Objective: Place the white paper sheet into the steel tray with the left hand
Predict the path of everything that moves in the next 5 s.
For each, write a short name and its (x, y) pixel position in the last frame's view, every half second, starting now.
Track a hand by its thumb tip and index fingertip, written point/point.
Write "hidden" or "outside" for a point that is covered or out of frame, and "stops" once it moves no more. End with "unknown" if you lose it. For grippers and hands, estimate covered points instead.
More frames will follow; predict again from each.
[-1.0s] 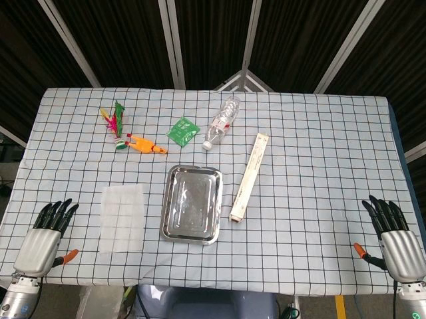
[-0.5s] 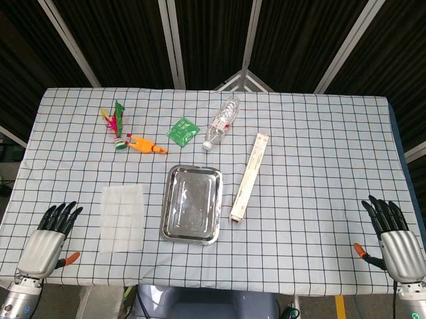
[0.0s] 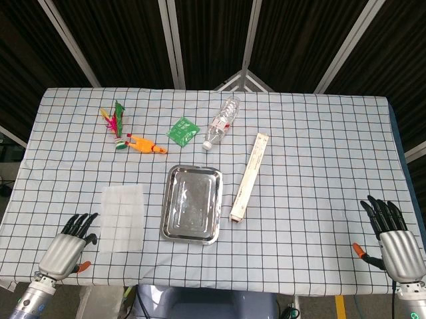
white paper sheet: (122, 218) (122, 218) (122, 218) (124, 216) (124, 215) (124, 214) (128, 193) (156, 185) (184, 199) (188, 207) (191, 207)
left robot hand: (90, 263)/(95, 243) (93, 253)/(98, 241) (99, 253)/(105, 241) (104, 249)/(109, 242) (105, 246)/(107, 244) (105, 243)/(106, 241) (114, 204)/(114, 202) (143, 175)/(144, 174) (168, 187)/(170, 185) (170, 218)/(172, 215) (172, 232)/(174, 223)

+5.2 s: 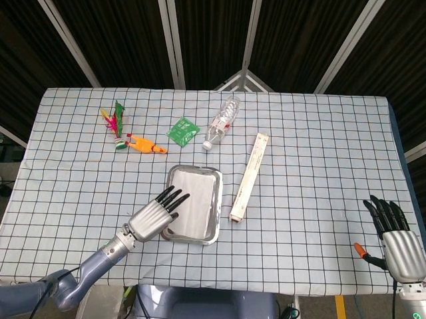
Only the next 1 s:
left robot hand: (173, 233)/(174, 220) (173, 232)/(178, 217) (158, 227)/(184, 201)

